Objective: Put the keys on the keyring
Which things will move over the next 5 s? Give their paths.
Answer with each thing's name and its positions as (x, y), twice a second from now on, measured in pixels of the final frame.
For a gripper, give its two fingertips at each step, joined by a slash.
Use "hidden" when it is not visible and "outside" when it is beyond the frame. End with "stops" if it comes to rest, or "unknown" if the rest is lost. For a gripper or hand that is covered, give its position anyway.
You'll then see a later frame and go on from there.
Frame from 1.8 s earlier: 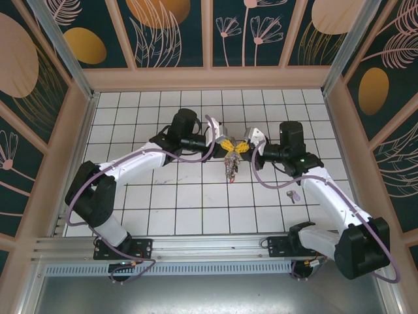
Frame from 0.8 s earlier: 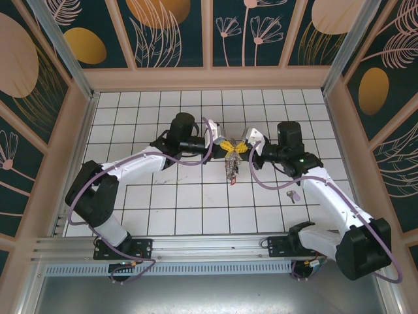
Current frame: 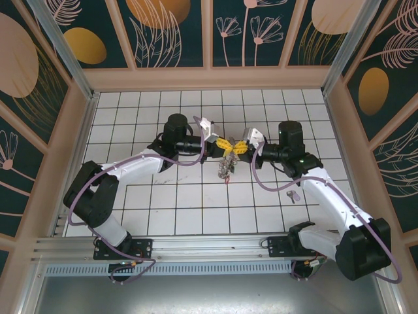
metal keyring disc with keys: (229, 158) (231, 159) (232, 158) (230, 158) (230, 160) (232, 160) (231, 160) (231, 160) (229, 160) (224, 162) (219, 164)
robot's left gripper: (232, 148)/(232, 149) (231, 149)/(231, 150) (231, 147)/(231, 150) (231, 149)/(231, 153) (230, 152)/(230, 153) (231, 154)/(231, 154) (232, 150)/(232, 151) (232, 150)/(232, 150) (232, 149)/(232, 150) (231, 149)/(231, 150) (221, 152)/(221, 152)
robot's right gripper: (234, 150)/(234, 148) (233, 149)/(233, 149) (234, 150)/(234, 150) (234, 152)/(234, 152) (234, 152)/(234, 152) (234, 154)/(235, 152) (234, 151)/(235, 149) (241, 152)/(242, 148) (235, 151)/(235, 150) (242, 145)/(244, 142) (255, 136)/(259, 133)

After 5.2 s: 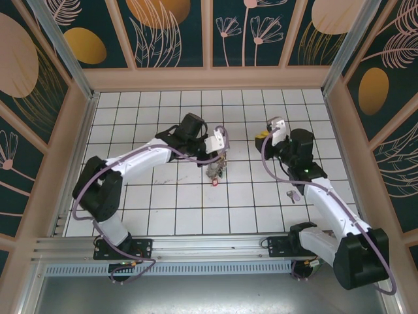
metal keyring disc with keys: (217, 165) (222, 176) (225, 176) (224, 175) (224, 175) (223, 175) (225, 171) (230, 150) (233, 137) (229, 137) (227, 128)
key with red tag: hidden hidden hidden (212, 156) (212, 156) (211, 156) (213, 154) (225, 138) (234, 124) (225, 125) (222, 118)
robot's left gripper: (222, 156)/(222, 157) (235, 178)/(235, 178) (236, 176)/(236, 179) (207, 162)/(210, 163) (207, 167)/(210, 168) (212, 171)/(215, 171) (207, 163)/(212, 163) (180, 140)/(197, 136) (205, 139)/(215, 134) (218, 134)/(219, 132) (216, 124)/(217, 123)
robot's right gripper: (256, 136)/(261, 133) (262, 137)/(267, 138) (245, 158)/(250, 160) (240, 167)/(245, 169) (234, 166)/(238, 167) (232, 166)/(235, 167) (236, 163)/(236, 163) (246, 141)/(246, 141) (249, 130)/(249, 130) (245, 129)/(246, 129) (253, 126)/(256, 126)

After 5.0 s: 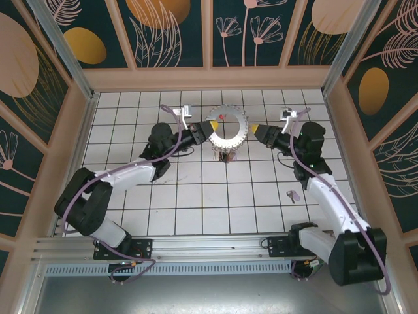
key with red tag: (222, 118) (229, 112) (232, 111) stops
robot's left gripper: (216, 123)/(217, 123) (216, 116)/(216, 116) (217, 115)/(218, 115) stops
robot's right gripper: (253, 126)/(256, 126) (264, 126)/(269, 123) (249, 151)/(251, 148) (239, 151)/(240, 150) (237, 146)/(239, 144) (236, 147)/(240, 143) (238, 147)/(241, 144) (236, 147)/(240, 143) (237, 145)/(240, 142) stops

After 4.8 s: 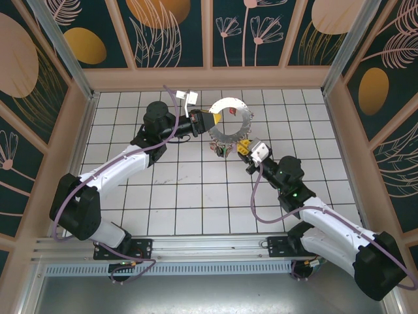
metal keyring disc with keys: (230, 122) (230, 122) (231, 123) (231, 123) (231, 122) (231, 121) (231, 121) (229, 120) (229, 121) (234, 142) (236, 159)
key with red tag: (233, 111) (233, 112) (233, 112) (234, 112) (234, 112) (234, 111) (233, 110) (229, 109) (227, 111) (225, 143) (223, 167)
robot's left gripper: (219, 115)/(220, 116) (219, 116)/(220, 116) (219, 116)/(220, 116) (220, 116)/(220, 116) (220, 115)/(221, 116) (220, 115)/(221, 115) (220, 114)/(220, 115) (217, 114)/(218, 114) (218, 117)/(219, 116) (214, 135)/(218, 132) (207, 149)/(213, 143)
robot's right gripper: (238, 144)/(240, 142) (236, 145)/(239, 141) (237, 146)/(240, 142) (238, 146)/(241, 143) (238, 143)/(240, 141) (237, 142)/(240, 140) (238, 140)/(238, 140) (241, 139)/(241, 139) (242, 136)/(243, 136) (241, 138)/(241, 138) (242, 146)/(242, 146)

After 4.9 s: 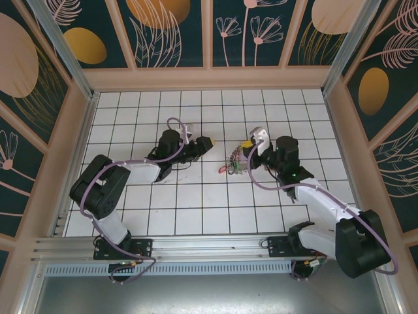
metal keyring disc with keys: (238, 159) (230, 161) (228, 166) (228, 169) stops
key with red tag: (223, 169) (222, 160) (225, 157) (226, 158) (223, 160) stops
robot's left gripper: (208, 148)/(214, 143) (198, 134)/(205, 132) (208, 136)/(212, 140) (213, 148)/(215, 154) (222, 159)/(222, 166) (222, 158)/(222, 165) (224, 158)/(224, 162) stops
robot's right gripper: (242, 144)/(242, 144) (234, 153)/(234, 153) (232, 159)/(232, 159) (229, 163)/(229, 163) stops

